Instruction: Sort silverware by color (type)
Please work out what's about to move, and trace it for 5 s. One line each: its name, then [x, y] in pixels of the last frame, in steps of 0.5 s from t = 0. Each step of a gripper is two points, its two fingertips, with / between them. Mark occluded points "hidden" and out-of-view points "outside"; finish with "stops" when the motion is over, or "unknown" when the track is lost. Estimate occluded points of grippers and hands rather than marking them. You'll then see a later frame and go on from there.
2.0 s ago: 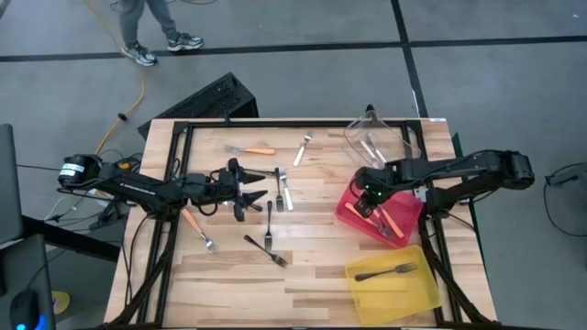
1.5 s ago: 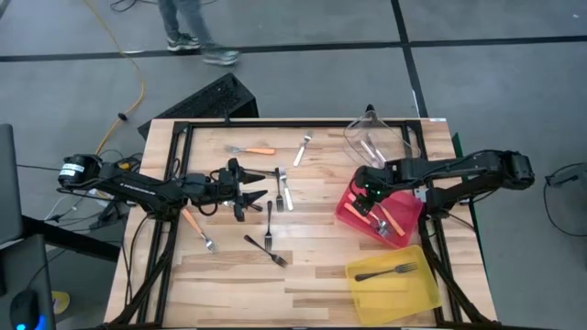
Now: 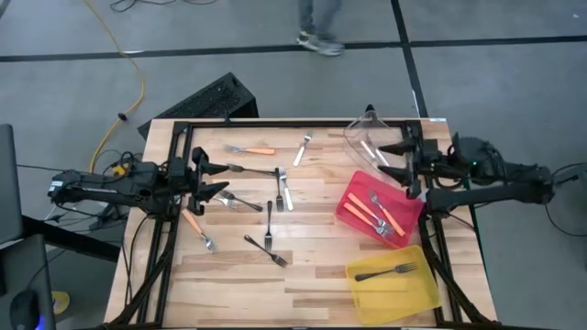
robot's left gripper: [229, 168]/[229, 182] [234, 174]/[234, 187] [239, 188]/[241, 199] [244, 193]/[244, 206] [232, 183]/[232, 196] [236, 201]/[236, 212] [243, 206]/[243, 217] [245, 200]/[246, 211] [239, 195]/[240, 206] [238, 190]/[240, 201] [238, 189]/[241, 200]
robot's right gripper: [376, 167]/[377, 149] [370, 174]/[371, 157] [366, 176]/[367, 160] [366, 177]/[367, 161] [366, 177]/[367, 161] [362, 179]/[364, 163] [359, 179]/[361, 163] [362, 168]/[365, 152] stops

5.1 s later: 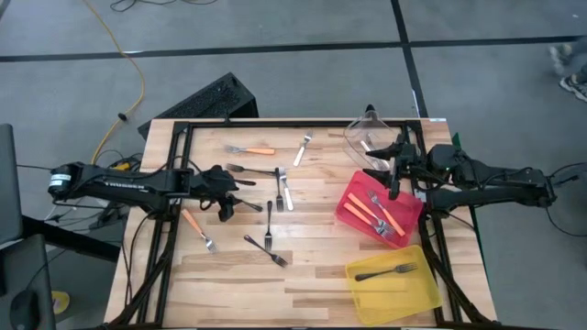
robot's left gripper: [239, 190]/[242, 201] [236, 181]/[239, 191] [229, 184]/[233, 193] [232, 182]/[236, 191] [233, 180]/[237, 189] [232, 178]/[235, 188] [231, 174]/[232, 185] [218, 164]/[218, 175] [213, 164]/[214, 175] [217, 171]/[219, 180] [219, 170]/[220, 180]
robot's right gripper: [362, 169]/[365, 153] [369, 164]/[371, 148] [367, 165]/[370, 149] [373, 159]/[377, 144] [375, 155]/[379, 140] [375, 155]/[379, 140] [383, 150]/[387, 134] [403, 152]/[406, 134] [396, 161]/[398, 145] [392, 162]/[394, 147] [380, 165]/[382, 151]

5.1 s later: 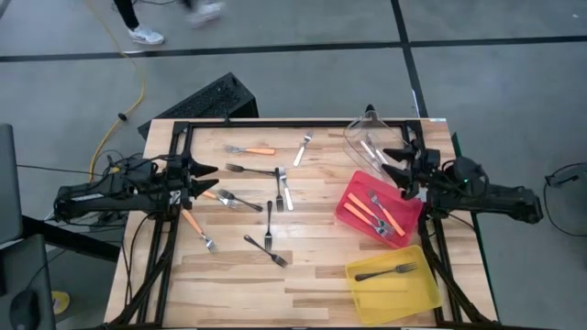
robot's left gripper: [219, 170]/[220, 180] [219, 170]/[220, 180] [219, 169]/[220, 180] [219, 169]/[220, 179] [227, 179]/[231, 188] [242, 186]/[245, 196] [237, 176]/[242, 185] [243, 172]/[248, 181] [254, 161]/[258, 172] [256, 164]/[257, 175] [253, 170]/[254, 178]
robot's right gripper: [381, 165]/[382, 150] [380, 165]/[381, 151] [382, 160]/[384, 146] [403, 155]/[404, 139] [400, 161]/[401, 145] [397, 163]/[398, 148] [395, 166]/[396, 151] stops

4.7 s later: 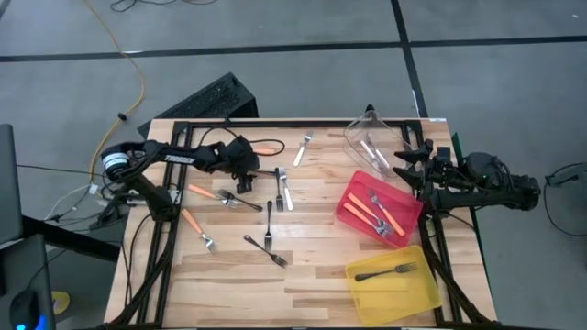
black fork: [250, 171] [251, 172] [250, 172] [251, 170] [259, 167] [272, 166] [285, 163] [286, 160] stops
robot's left gripper: [255, 166]/[256, 177] [253, 174]/[253, 176] [253, 173]/[253, 173] [248, 171]/[248, 171] [255, 165]/[255, 165] [271, 163]/[271, 163] [286, 163]/[286, 163] stops
robot's right gripper: [392, 169]/[394, 154] [392, 169]/[394, 154] [392, 169]/[394, 154] [392, 169]/[393, 156] [379, 167]/[382, 156] [358, 170]/[362, 158] [333, 169]/[339, 156] [303, 158]/[311, 146] [289, 158]/[298, 146] [290, 153]/[296, 145] [293, 149]/[293, 149]

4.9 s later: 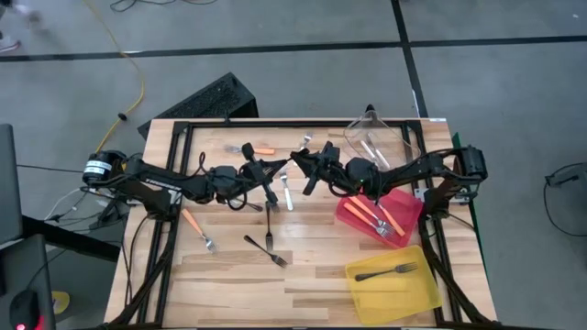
black fork: [286, 161] [291, 148] [317, 173] [344, 203] [374, 252] [385, 258] [395, 268] [397, 276] [391, 280] [388, 281] [386, 282]
robot's left gripper: [287, 163]/[287, 163] [286, 164]/[290, 172] [281, 159]/[287, 173] [272, 161]/[278, 174] [270, 162]/[276, 175] [269, 164]/[275, 177] stops
robot's right gripper: [293, 149]/[293, 149] [298, 142]/[298, 142] [309, 150]/[309, 149] [342, 193]/[342, 192] [368, 240]/[368, 240] [378, 254]/[378, 253] [379, 269]/[379, 268] [382, 283]/[382, 282] stops

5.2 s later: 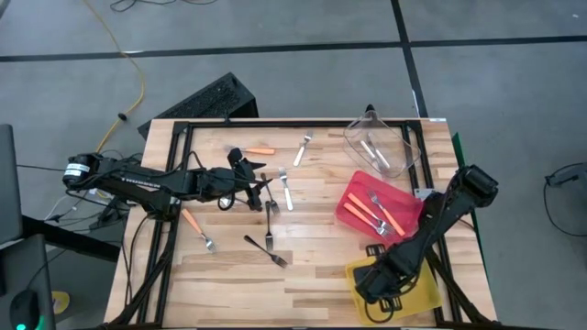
robot's left gripper: [266, 165]/[272, 178] [267, 166]/[272, 179] [267, 167]/[273, 180] [267, 168]/[271, 181] [245, 159]/[249, 173] [241, 159]/[245, 173] [242, 165]/[245, 180] [233, 161]/[235, 176] [235, 171]/[234, 186] [239, 184]/[239, 197] [239, 181]/[240, 193]
robot's right gripper: [378, 286]/[378, 284] [379, 288]/[377, 281] [372, 284]/[371, 275] [352, 258]/[350, 249] [343, 227]/[341, 217] [349, 205]/[347, 195] [336, 205]/[334, 196] [369, 172]/[368, 162] [371, 180]/[370, 172] [356, 193]/[355, 185] [364, 177]/[363, 168]

